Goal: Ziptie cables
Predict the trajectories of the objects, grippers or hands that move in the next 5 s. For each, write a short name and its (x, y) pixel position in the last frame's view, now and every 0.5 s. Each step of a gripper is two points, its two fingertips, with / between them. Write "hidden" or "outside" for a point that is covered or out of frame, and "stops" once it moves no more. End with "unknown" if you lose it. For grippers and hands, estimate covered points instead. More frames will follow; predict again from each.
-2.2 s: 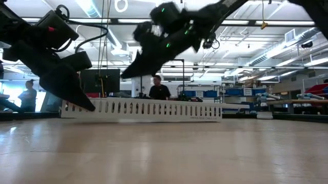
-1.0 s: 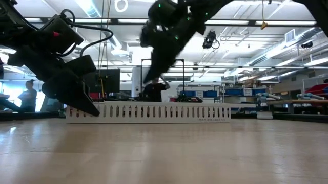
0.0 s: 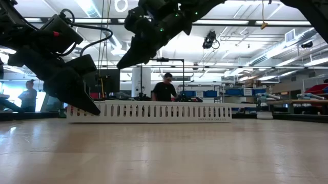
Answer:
long white raceway cover: (179, 104) (181, 104) (183, 104) (183, 104) (183, 104) (183, 104) (183, 104) (183, 104) (173, 104) (166, 104) (166, 104)
robot's left gripper: (100, 113)/(98, 113) (101, 110)/(100, 108) (97, 91)/(95, 87) (88, 98)/(86, 94) (96, 96)/(93, 95) (99, 93)/(97, 90) (97, 106)/(93, 106) (99, 117)/(97, 121) (101, 118)/(100, 121) (101, 119)/(99, 122) (98, 118)/(95, 122)
robot's right gripper: (118, 66)/(118, 66) (127, 75)/(127, 75) (170, 78)/(170, 78) (174, 92)/(174, 92) (171, 88)/(171, 88) (170, 88)/(170, 88) (169, 86)/(169, 86) (172, 91)/(172, 91) (145, 110)/(145, 110) (127, 68)/(127, 68) (131, 69)/(131, 69)

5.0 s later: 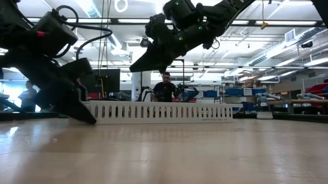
long white raceway cover: (166, 104) (166, 104) (166, 104) (167, 104) (159, 104) (150, 103) (147, 103) stops
robot's left gripper: (98, 118)/(95, 122) (81, 112)/(77, 112) (80, 114)/(79, 113) (80, 118)/(78, 118) (81, 116)/(80, 117) (81, 115)/(80, 117) (82, 116)/(80, 116) (88, 109)/(86, 109) (94, 95)/(92, 96) (81, 80)/(79, 76) (66, 75)/(67, 69)
robot's right gripper: (131, 69)/(131, 69) (132, 69)/(132, 69) (131, 69)/(131, 69) (131, 68)/(131, 68) (142, 87)/(142, 87) (106, 110)/(106, 110) (115, 72)/(115, 72) (121, 83)/(121, 83) (121, 84)/(121, 84) (148, 89)/(148, 89) (206, 101)/(206, 101)

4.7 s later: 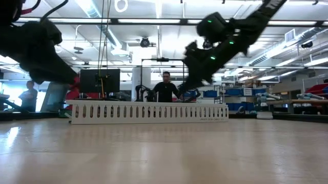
white slotted cable raceway: (149, 113) (149, 113) (160, 113) (160, 113) (162, 113) (161, 113) (159, 113) (168, 113) (168, 113) (162, 113) (156, 113)
long white raceway cover: (146, 104) (146, 104) (156, 104) (156, 104) (158, 104) (157, 104) (156, 104) (165, 104) (165, 104) (161, 104) (158, 104)
robot's left gripper: (75, 82)/(75, 76) (60, 64)/(61, 63) (43, 96)/(43, 96) (58, 103)/(58, 103) (82, 108)/(82, 108) (76, 112)/(76, 112) (75, 112)/(75, 112) (85, 109)/(85, 109) (79, 112)/(79, 112) (86, 109)/(86, 109) (80, 111)/(80, 111)
robot's right gripper: (175, 90)/(176, 90) (213, 105)/(213, 105) (218, 99)/(218, 99) (244, 104)/(244, 104) (225, 109)/(225, 109) (230, 106)/(230, 106) (244, 114)/(244, 114) (231, 111)/(231, 111) (251, 108)/(251, 108) (230, 110)/(230, 110) (232, 111)/(232, 111)

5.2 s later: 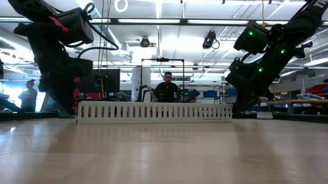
robot's left gripper: (72, 114)/(72, 114) (79, 89)/(79, 89) (89, 65)/(89, 65) (83, 55)/(83, 55) (85, 50)/(85, 50) (88, 52)/(88, 52) stops
robot's right gripper: (233, 111)/(233, 111) (241, 101)/(241, 101) (242, 83)/(242, 83) (245, 66)/(245, 66) (248, 70)/(248, 70) (244, 68)/(244, 68) (238, 67)/(238, 67) (253, 71)/(253, 71) (257, 55)/(257, 55) (259, 51)/(259, 51) (256, 50)/(256, 50)

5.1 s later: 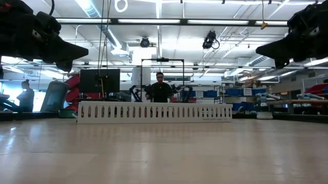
robot's left gripper: (88, 53)/(88, 53) (88, 60)/(88, 60) stops
robot's right gripper: (257, 50)/(257, 50) (257, 67)/(257, 67) (257, 65)/(257, 65) stops

